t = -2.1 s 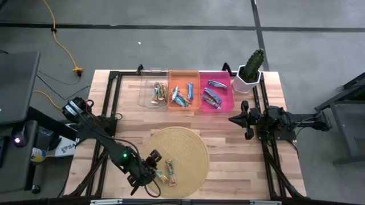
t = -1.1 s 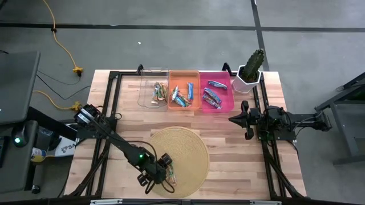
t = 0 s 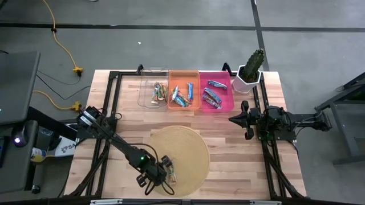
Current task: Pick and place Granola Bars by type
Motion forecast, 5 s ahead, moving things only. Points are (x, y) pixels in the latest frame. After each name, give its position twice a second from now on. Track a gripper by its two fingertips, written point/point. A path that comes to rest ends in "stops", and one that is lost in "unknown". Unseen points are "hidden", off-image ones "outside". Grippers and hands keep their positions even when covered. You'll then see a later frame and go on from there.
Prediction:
green and gold granola bar: hidden hidden (177, 137) (176, 104) (164, 85) (151, 66) (147, 63) (149, 79) (149, 88) (148, 92) (148, 94)
robot's left gripper: (163, 174)/(161, 176) (163, 167)/(161, 170) (181, 135)/(180, 139) (178, 100)/(179, 103) (157, 76)/(159, 79) (137, 44)/(140, 45) (147, 56)/(150, 57) (151, 70)/(153, 71) (149, 82)/(151, 82) (149, 84)/(152, 84) (151, 85)/(153, 85)

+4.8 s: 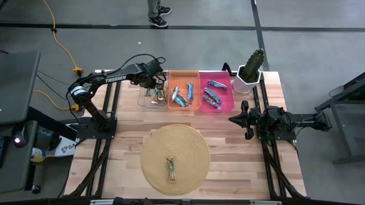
robot's left gripper: (149, 84)/(152, 85) (150, 85)/(156, 86) (154, 81)/(161, 83) (157, 71)/(163, 74) (164, 80)/(164, 84) (166, 114)/(161, 121) (161, 143)/(157, 151) (153, 155)/(153, 162) (159, 165)/(163, 170) (169, 165)/(177, 168) (168, 163)/(177, 165)

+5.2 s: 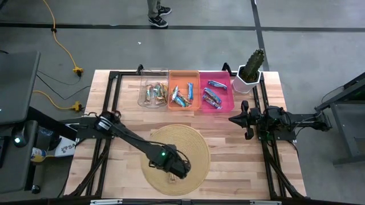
green and gold granola bar: (171, 169) (171, 169) (171, 169) (171, 169) (171, 170) (171, 170) (171, 171) (176, 170) (183, 170) (205, 147) (184, 132)
robot's left gripper: (167, 164)/(176, 166) (165, 162)/(174, 163) (168, 163)/(177, 164) (169, 163)/(178, 163) (169, 164)/(178, 165) (171, 165)/(175, 165) (170, 165)/(174, 165) (173, 166)/(177, 167) (185, 160)/(188, 162) (212, 150)/(214, 155) (187, 127)/(190, 132)

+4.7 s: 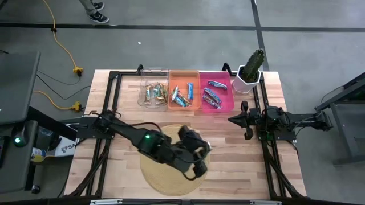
green and gold granola bar: (205, 147) (170, 121) (147, 70) (140, 51) (150, 71) (152, 87) (152, 90) stops
robot's left gripper: (207, 142)/(209, 147) (171, 113)/(175, 118) (141, 57)/(146, 60) (135, 42)/(140, 43) (148, 65)/(152, 65) (152, 84)/(155, 84) (151, 86)/(155, 86) (151, 86)/(156, 87) (154, 83)/(161, 84) (176, 80)/(179, 82) (189, 101)/(189, 102)

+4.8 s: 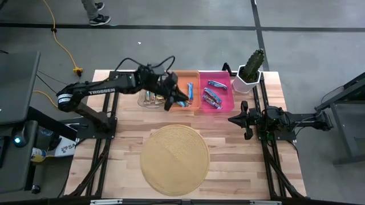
robot's left gripper: (188, 96)/(188, 97) (179, 97)/(179, 97) (156, 102)/(156, 102) (146, 108)/(146, 108) (146, 115)/(146, 115) (147, 119)/(147, 119) stops

